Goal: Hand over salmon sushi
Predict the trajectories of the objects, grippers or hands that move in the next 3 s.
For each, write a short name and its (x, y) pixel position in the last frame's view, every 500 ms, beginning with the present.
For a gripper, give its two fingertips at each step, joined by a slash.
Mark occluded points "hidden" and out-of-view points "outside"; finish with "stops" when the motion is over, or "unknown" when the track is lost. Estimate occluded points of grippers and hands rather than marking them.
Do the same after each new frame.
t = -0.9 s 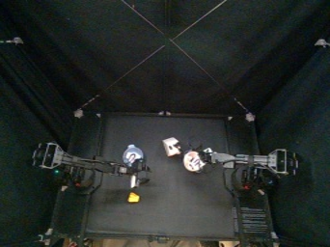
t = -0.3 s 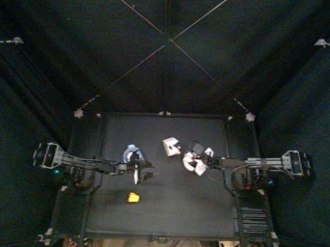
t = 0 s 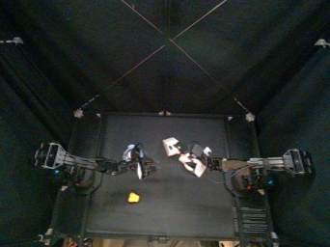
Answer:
salmon sushi: (184, 158) (177, 162) (174, 164) (173, 166) stops
robot's left gripper: (158, 161)/(160, 168) (164, 163)/(167, 168) (169, 166)/(171, 171) stops
robot's right gripper: (184, 165)/(188, 157) (179, 169)/(181, 160) (177, 171)/(179, 162) (176, 174)/(178, 165) stops

